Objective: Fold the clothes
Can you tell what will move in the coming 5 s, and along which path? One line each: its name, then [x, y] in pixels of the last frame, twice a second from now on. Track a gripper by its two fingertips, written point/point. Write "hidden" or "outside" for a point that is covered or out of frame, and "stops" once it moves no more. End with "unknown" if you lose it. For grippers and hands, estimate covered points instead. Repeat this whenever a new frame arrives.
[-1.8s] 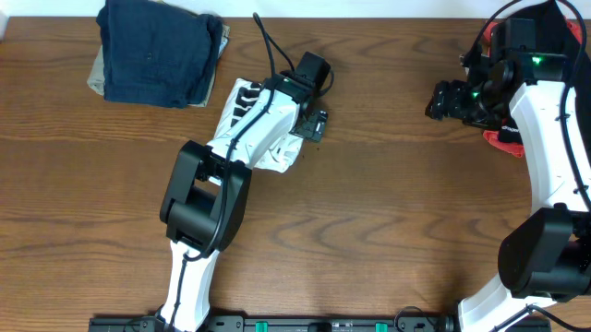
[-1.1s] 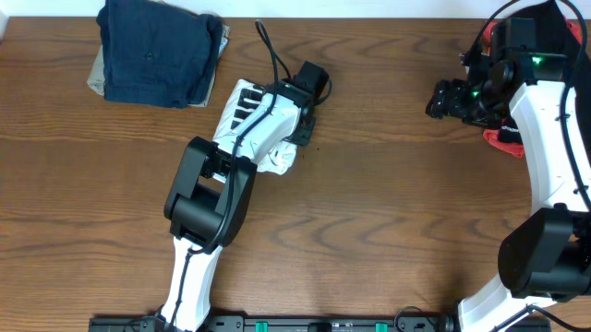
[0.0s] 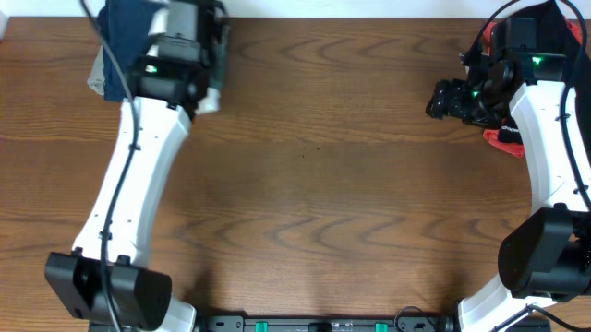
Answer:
white shirt with black print: [185, 61] [89, 24] [117, 35] [150, 44] [157, 46] stops
left gripper: [187, 41]/[203, 44] [96, 13]/[111, 13] [125, 19]/[141, 19] [138, 25]/[187, 24] [137, 24]/[202, 22] [139, 21]/[205, 19] stops
right gripper: [428, 113]/[432, 107] [426, 113]/[430, 106] [421, 110]/[426, 104] [420, 109]/[425, 102] [445, 101]/[473, 88] [475, 92]/[533, 71] [498, 80]/[582, 56] [472, 87]/[553, 80] [441, 144]/[507, 139] [425, 186]/[481, 180] [422, 190]/[477, 186]

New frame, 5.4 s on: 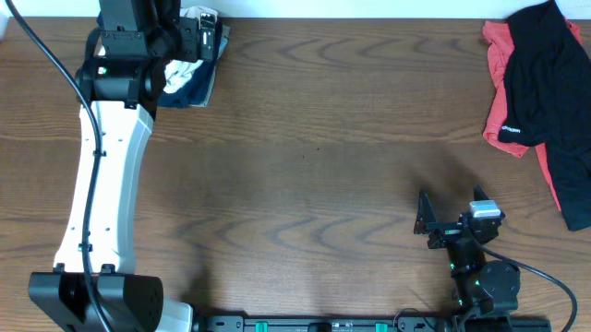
left gripper: [140, 18]/[208, 17] [134, 66]/[204, 70] [135, 123]/[203, 132] [150, 173]/[206, 176] [151, 180]/[207, 181] stops

